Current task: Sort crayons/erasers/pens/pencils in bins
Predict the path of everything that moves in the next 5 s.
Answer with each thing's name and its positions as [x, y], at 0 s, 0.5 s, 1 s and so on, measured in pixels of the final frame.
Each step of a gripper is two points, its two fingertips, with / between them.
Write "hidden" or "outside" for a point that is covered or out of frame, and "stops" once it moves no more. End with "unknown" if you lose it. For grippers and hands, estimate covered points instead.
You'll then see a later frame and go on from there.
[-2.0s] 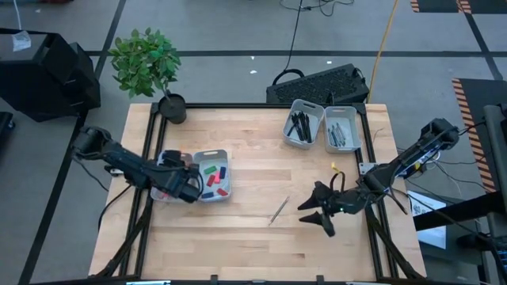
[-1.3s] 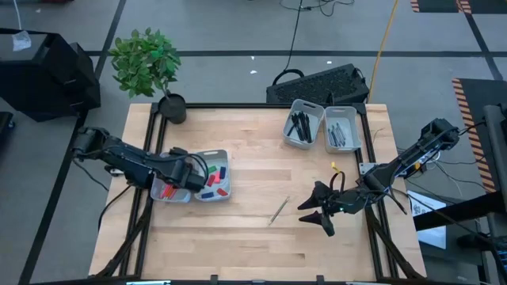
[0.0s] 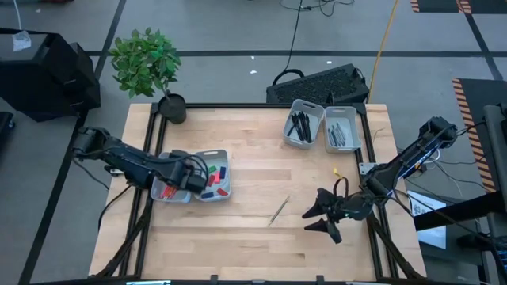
gray pencil: [279, 211] [279, 211] [279, 211] [279, 211] [279, 211] [279, 211] [279, 211] [279, 211] [278, 207] [276, 201] [275, 196]
robot's left gripper: [175, 168]/[182, 170] [180, 170]/[182, 170] [184, 172]/[185, 172] [174, 180]/[176, 181] [190, 181]/[198, 184] [248, 207]/[253, 212] [279, 216]/[285, 223] [279, 208]/[287, 215] [275, 204]/[282, 210] [275, 202]/[276, 203] [274, 190]/[278, 192]
robot's right gripper: [304, 228]/[302, 218] [304, 229]/[303, 218] [305, 229]/[303, 218] [307, 233]/[304, 222] [308, 234]/[305, 223] [311, 236]/[307, 225] [321, 247]/[315, 235] [322, 246]/[317, 234] [320, 243]/[315, 231] stops

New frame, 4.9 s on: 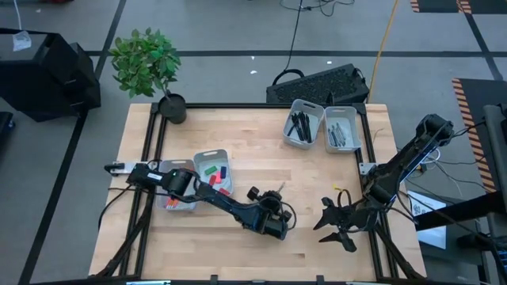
gray pencil: [275, 196] [274, 196] [275, 196] [276, 196] [276, 201] [276, 205] [276, 210] [273, 205] [249, 194] [230, 184] hidden
robot's left gripper: [275, 192]/[277, 194] [271, 188]/[277, 192] [274, 192]/[275, 192] [275, 192]/[276, 192] [276, 192]/[277, 193] [277, 194]/[278, 195] [280, 204]/[281, 205] [282, 201]/[283, 201] [260, 186]/[261, 187] [226, 179]/[227, 179] [190, 173]/[190, 173]
robot's right gripper: [319, 242]/[314, 230] [319, 242]/[314, 230] [318, 240]/[313, 228] [318, 240]/[313, 228] [317, 240]/[313, 229] [313, 234]/[308, 222] [312, 232]/[307, 220] [311, 231]/[307, 219] [311, 231]/[306, 219] [309, 229]/[305, 217] [307, 226]/[305, 214]

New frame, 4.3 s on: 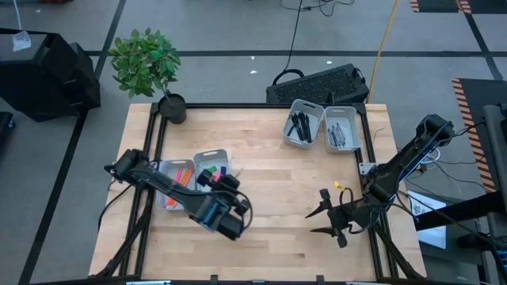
gray pencil: [230, 184] hidden [185, 186] stops
robot's left gripper: [236, 179]/[237, 180] [209, 176]/[209, 176] [175, 177]/[175, 177] [190, 178]/[190, 178] [213, 173]/[213, 173] [213, 150]/[213, 150] [194, 141]/[194, 141] [196, 142]/[196, 142] [199, 145]/[199, 145] [198, 155]/[198, 155] [198, 159]/[198, 159]
robot's right gripper: [310, 231]/[306, 218] [308, 228]/[305, 216] [306, 224]/[305, 211] [302, 222]/[300, 210] [313, 201]/[309, 192] [315, 178]/[315, 178] [311, 160]/[311, 160] [309, 158]/[309, 158] [316, 162]/[316, 162] [318, 166]/[318, 166] [315, 170]/[315, 170]

